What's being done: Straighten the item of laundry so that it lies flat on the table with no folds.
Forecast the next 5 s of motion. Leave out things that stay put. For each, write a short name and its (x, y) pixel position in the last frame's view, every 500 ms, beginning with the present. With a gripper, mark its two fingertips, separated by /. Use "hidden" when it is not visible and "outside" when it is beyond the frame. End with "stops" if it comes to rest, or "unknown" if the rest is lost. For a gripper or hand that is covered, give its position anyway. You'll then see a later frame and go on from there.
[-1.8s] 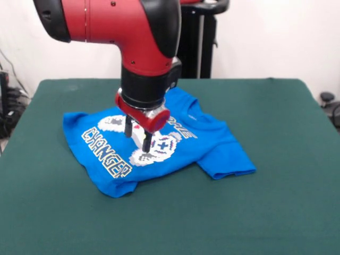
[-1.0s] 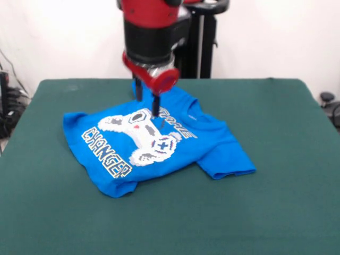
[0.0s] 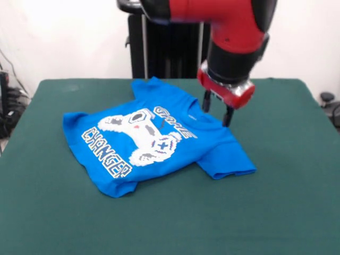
gripper: (223, 124)/(208, 113) (219, 152)/(206, 140) (233, 154)/(221, 141) (246, 150)/(232, 136) (249, 162)/(234, 148) (247, 170)/(233, 155) (244, 179)/(231, 165) (244, 180)/(230, 166) (240, 178)/(240, 178) stops

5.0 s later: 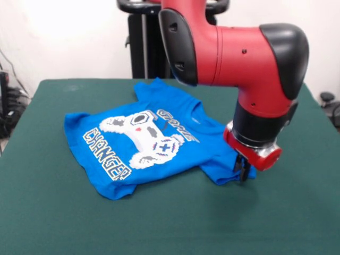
blue printed T-shirt: (155, 141) (155, 141) (156, 140) (155, 141) (155, 141) (156, 141) (156, 141) (157, 141) (159, 142) (165, 146) (171, 150)
gripper: (240, 178)/(240, 178) (241, 176)/(241, 176) (243, 169)/(243, 169) (236, 169)/(236, 169) (240, 176)/(240, 176) (241, 177)/(241, 177) (242, 177)/(242, 177) (246, 174)/(246, 174) (250, 171)/(250, 171) (253, 174)/(253, 174) (264, 187)/(264, 187)

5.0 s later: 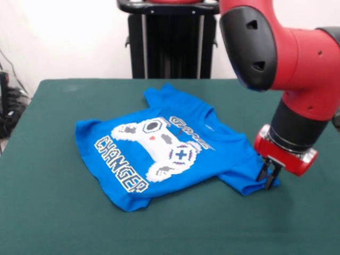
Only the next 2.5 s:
blue printed T-shirt: (171, 150) (172, 151) (173, 151) (174, 151) (175, 152) (184, 154)
gripper: (264, 187)/(264, 187) (268, 190)/(268, 190) (268, 191)/(268, 191) (268, 191)/(268, 191) (271, 189)/(271, 189) (284, 181)/(284, 181)

